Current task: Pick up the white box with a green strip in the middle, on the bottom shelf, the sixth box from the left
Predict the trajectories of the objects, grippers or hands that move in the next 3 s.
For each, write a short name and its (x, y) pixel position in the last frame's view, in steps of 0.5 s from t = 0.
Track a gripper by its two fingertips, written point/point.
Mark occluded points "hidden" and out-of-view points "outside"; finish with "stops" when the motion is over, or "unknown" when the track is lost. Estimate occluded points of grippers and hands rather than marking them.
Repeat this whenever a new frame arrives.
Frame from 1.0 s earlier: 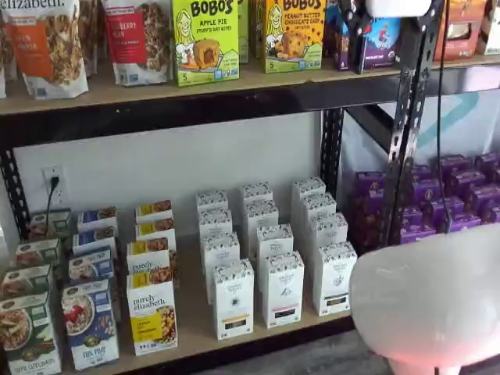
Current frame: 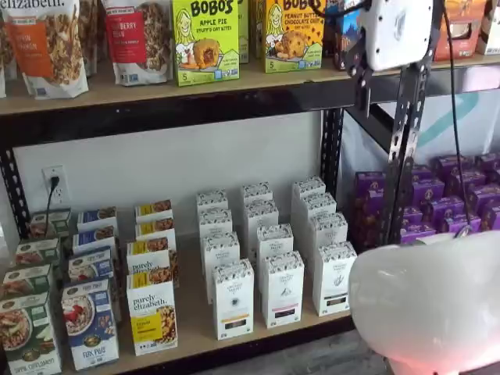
robot gripper: (365, 117)/(410, 112) (354, 171)/(398, 165) (342, 224)/(385, 216) (330, 261)/(372, 253) (327, 278)/(368, 270) (326, 281)/(366, 272) (321, 276)/(361, 268)

